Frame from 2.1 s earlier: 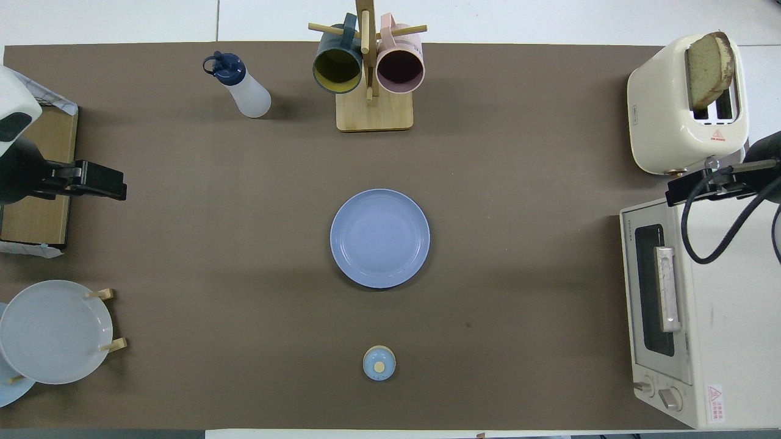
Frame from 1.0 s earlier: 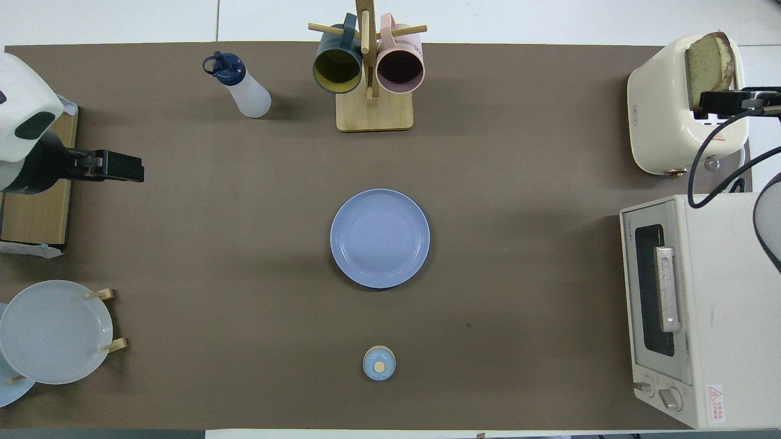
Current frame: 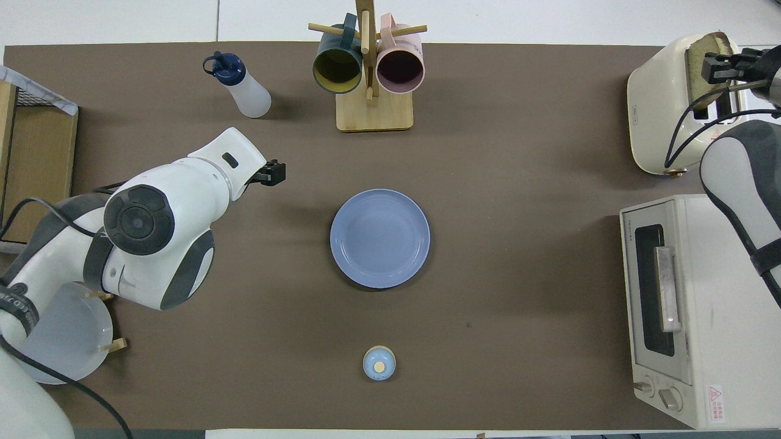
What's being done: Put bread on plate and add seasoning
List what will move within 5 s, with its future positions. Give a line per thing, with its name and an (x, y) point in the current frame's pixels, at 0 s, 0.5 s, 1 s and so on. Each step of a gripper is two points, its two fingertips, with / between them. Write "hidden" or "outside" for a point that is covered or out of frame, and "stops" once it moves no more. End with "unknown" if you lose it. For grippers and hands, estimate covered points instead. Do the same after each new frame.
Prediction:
slice of bread: (709, 73) (709, 72) (713, 66) (560, 123) (413, 198) (378, 216) (375, 226) (382, 235) (391, 235) (400, 230) (400, 230)
robot's left gripper: (271, 161)/(223, 158) (276, 140)/(233, 143) (267, 124)/(224, 127) (271, 109)/(228, 112) (266, 93)/(223, 97) (257, 85)/(214, 90) (261, 85)/(218, 90) (263, 81)/(220, 85) (264, 82)/(224, 86) (252, 78)/(228, 80) (248, 74)/(227, 73)
robot's right gripper: (744, 52)/(707, 57) (718, 60)/(713, 60) (749, 30)/(744, 31) (559, 92)/(555, 91) (433, 169)/(429, 168) (373, 195)/(369, 195) (378, 204)/(374, 204) (390, 220)/(387, 220) (409, 220)/(404, 219) (446, 204)/(406, 200) (474, 177)/(426, 174)

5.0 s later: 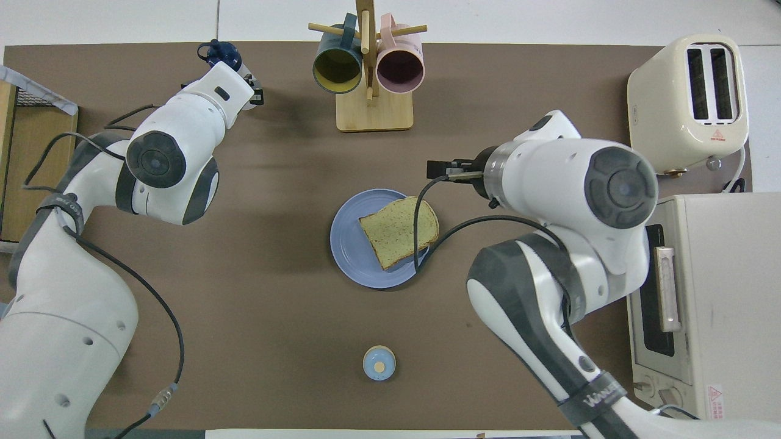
seasoning bottle with blue cap: (237, 77) (261, 133) (294, 233) (319, 268) (316, 271) (316, 271) (316, 271) (317, 273) stops
robot's left gripper: (247, 75)/(226, 74) (260, 151)/(238, 137) (278, 260)/(267, 235) (303, 297)/(294, 271) (300, 299)/(291, 273) (300, 300)/(291, 273) (300, 300)/(291, 273) (300, 302)/(291, 276) stops
robot's right gripper: (483, 171)/(434, 169) (609, 149)/(550, 157) (688, 181)/(622, 188) (716, 189)/(649, 193) (717, 190)/(650, 195) (718, 193)/(650, 197) (715, 193)/(648, 198) (665, 203)/(604, 208) (511, 230)/(452, 224) (367, 254)/(312, 252) (376, 265)/(331, 266)

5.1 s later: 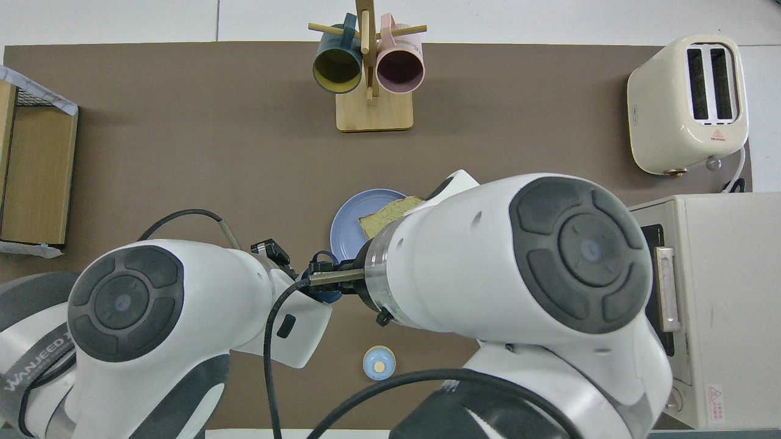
seasoning bottle with blue cap: (320, 277) (320, 277) (320, 277) (320, 277) (320, 277) (321, 278) (320, 278) (309, 275) (320, 256) (316, 246) (306, 240)
robot's left gripper: (303, 306)/(295, 279) (303, 306)/(295, 279) (303, 306)/(295, 279) (303, 306)/(295, 279) (303, 306)/(294, 279) (305, 306)/(296, 279) (305, 309)/(297, 282) (279, 294)/(272, 267) (273, 270)/(270, 244) (304, 263)/(303, 239) (296, 254)/(295, 230)
robot's right gripper: (376, 274)/(330, 276) (377, 277)/(334, 279) (373, 273)/(333, 274) (359, 273)/(330, 273) (345, 273)/(337, 273) (369, 235)/(365, 234) (503, 168)/(454, 162) (709, 145)/(645, 147) (770, 182)/(703, 184) (765, 185)/(698, 188) (759, 190)/(693, 193)

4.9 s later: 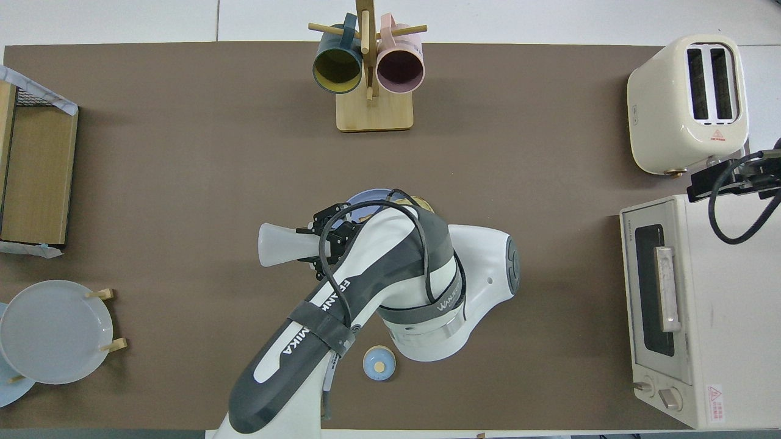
seasoning bottle with blue cap: (307, 243) (300, 230) (327, 224) (339, 211) (345, 216) (333, 206) (327, 200) (321, 186) (276, 130) (245, 98) (244, 98)
robot's left gripper: (302, 254)/(300, 230) (289, 238)/(288, 215) (315, 233)/(317, 210) (310, 201)/(314, 179) (327, 213)/(332, 191) (321, 210)/(326, 188) (321, 206)/(325, 185) (294, 199)/(292, 176) (243, 152)/(223, 134) (254, 103)/(231, 97) (257, 98)/(235, 93)

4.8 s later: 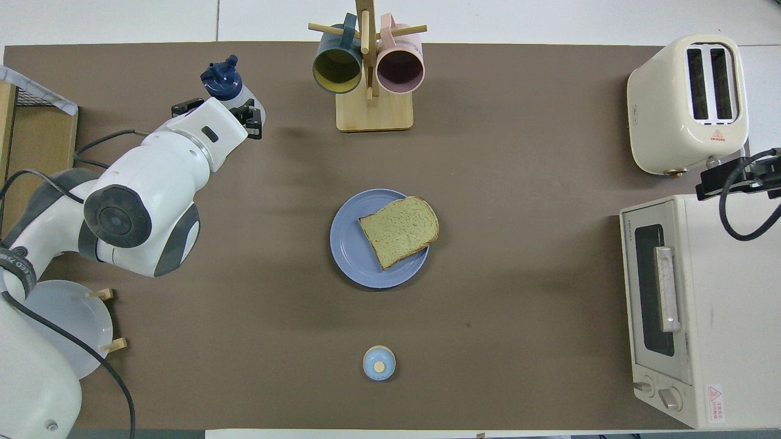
seasoning bottle with blue cap: (237, 94) (251, 102) (258, 110) stops
robot's left gripper: (249, 100)/(226, 96) (262, 103)/(241, 99) (273, 114)/(254, 110) (273, 114)/(251, 110) (277, 118)/(234, 110) (267, 146)/(224, 135) (303, 188)/(253, 175) (254, 184)/(194, 173) (95, 202)/(31, 182) (85, 205)/(19, 183) (62, 219)/outside

